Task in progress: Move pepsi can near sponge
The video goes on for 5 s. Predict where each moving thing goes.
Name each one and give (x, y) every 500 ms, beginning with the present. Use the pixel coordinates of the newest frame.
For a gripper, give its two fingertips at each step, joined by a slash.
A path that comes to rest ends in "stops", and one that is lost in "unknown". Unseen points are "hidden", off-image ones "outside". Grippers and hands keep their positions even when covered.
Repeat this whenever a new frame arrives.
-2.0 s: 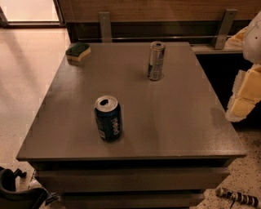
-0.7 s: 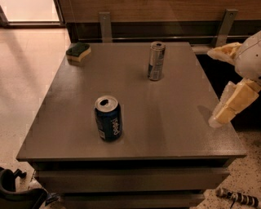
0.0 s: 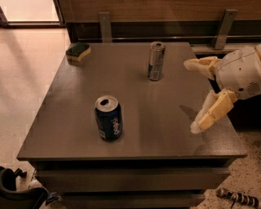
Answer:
robot gripper: (185, 64)/(193, 130) (176, 71)/(184, 135) (168, 71)/(175, 136) (159, 73)/(161, 136) (146, 74)/(144, 136) (133, 79)/(131, 142) (123, 85)/(120, 148) (111, 95)/(107, 139) (106, 99)/(102, 135) (105, 100)/(100, 133) (104, 102)/(99, 130)

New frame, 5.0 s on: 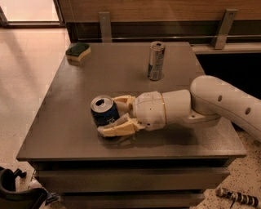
blue pepsi can: (106, 117) (106, 100) (105, 85) (108, 76) (109, 73) (109, 73) (108, 73) (108, 73) (108, 73) (108, 73) (107, 64)
robot gripper: (104, 102)/(99, 130) (104, 87)/(98, 110) (104, 75)/(97, 91) (108, 66)/(99, 80) (109, 63)/(100, 76) (109, 63)/(99, 76) (109, 63)/(99, 76) (109, 63)/(99, 76) (109, 63)/(99, 76) (109, 63)/(99, 76) (106, 55)/(97, 69)

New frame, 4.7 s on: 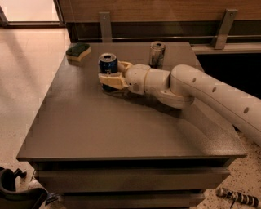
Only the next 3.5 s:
blue pepsi can: (108, 73) (106, 60) (101, 50) (96, 43) (93, 43) (93, 48) (91, 50) (89, 51)
robot gripper: (109, 63)/(99, 76) (105, 51)/(96, 65) (99, 40)/(91, 54) (95, 34)/(85, 47) (94, 35)/(83, 47) (94, 39)/(83, 51) (92, 41)/(81, 52) (90, 42)/(80, 53)

